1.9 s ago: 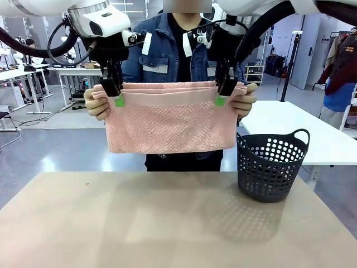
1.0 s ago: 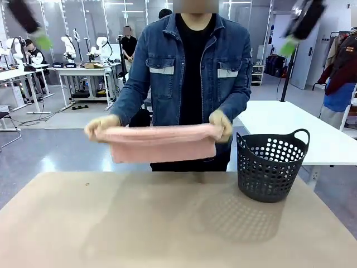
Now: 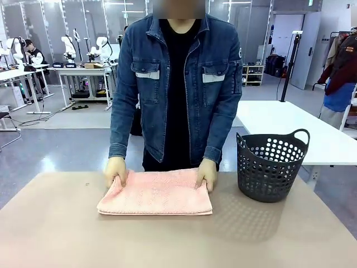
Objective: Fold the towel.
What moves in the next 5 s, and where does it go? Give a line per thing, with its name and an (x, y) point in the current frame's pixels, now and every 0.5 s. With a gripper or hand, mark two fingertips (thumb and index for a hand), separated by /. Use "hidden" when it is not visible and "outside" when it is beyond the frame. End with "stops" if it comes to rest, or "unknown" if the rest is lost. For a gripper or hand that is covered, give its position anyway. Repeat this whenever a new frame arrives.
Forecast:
pink towel: (156, 193) (178, 190) (186, 191) (175, 194) (149, 224) (143, 229) stops
black perforated basket: (271, 166) (271, 166) (271, 166) (271, 166) (271, 166) (271, 166) (271, 166) (273, 164) (280, 158) (286, 143) (285, 102)
hand on the left: (124, 185)/(113, 186) (180, 156)/(173, 164) (204, 175)/(201, 178) (143, 162)/(141, 167) (141, 160)/(140, 165) (137, 168)/(135, 174) (143, 173)/(139, 180) (174, 165)/(169, 174) (220, 146)/(217, 162) (263, 125)/(261, 144) (284, 106)/(279, 115)
hand on the right: (197, 187)/(208, 189) (201, 185)/(211, 190) (203, 176)/(210, 186) (185, 179)/(198, 189) (166, 206)/(184, 227) (196, 184)/(206, 197) (222, 158)/(226, 164) (228, 147)/(233, 152) (241, 134)/(245, 138) (253, 117)/(258, 121) (262, 92)/(267, 96)
robot's left gripper: outside outside outside outside outside outside outside outside (10, 116)/outside (65, 168)/(42, 174) (101, 187)/(83, 195)

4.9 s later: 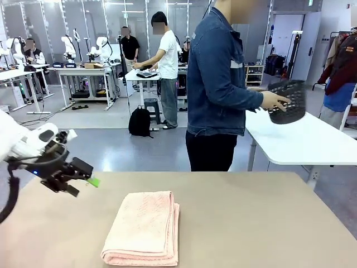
pink towel: (143, 229) (143, 229) (143, 229) (143, 229) (143, 229) (143, 229) (145, 229) (147, 229) (149, 229) (150, 229) (129, 226)
hand on the left: (290, 101)/(286, 111) (261, 126)/(253, 134) (205, 166)/(209, 169) (212, 165)/(217, 167) (220, 163)/(225, 164) (221, 165)/(226, 165) (217, 169)/(223, 169) (218, 166)/(223, 166) (216, 156)/(221, 156) (218, 151)/(223, 152) (224, 153)/(229, 153)
hand on the right: (262, 91)/(268, 94) (263, 94)/(262, 103) (267, 95)/(264, 108) outside outside outside outside outside outside outside outside
robot's left gripper: (96, 185)/(77, 193) (107, 189)/(89, 196) (105, 188)/(87, 195) (114, 199)/(97, 206) (120, 215)/(104, 224) (126, 220)/(113, 231) (130, 225)/(125, 230) (129, 228)/(128, 230) (129, 229)/(127, 231) (130, 230)/(128, 231) (118, 223)/(116, 224)

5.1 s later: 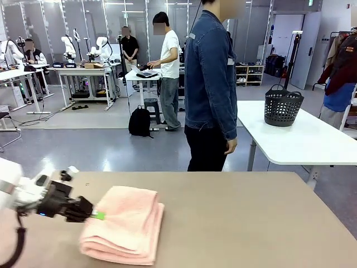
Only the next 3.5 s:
pink towel: (124, 226) (52, 214) (45, 211) (38, 209) stops
robot's left gripper: (107, 219)/(106, 221) (36, 209)/(35, 210) (15, 200)/(13, 201) (19, 202)/(13, 205) (3, 195)/outside (1, 197)/outside stops

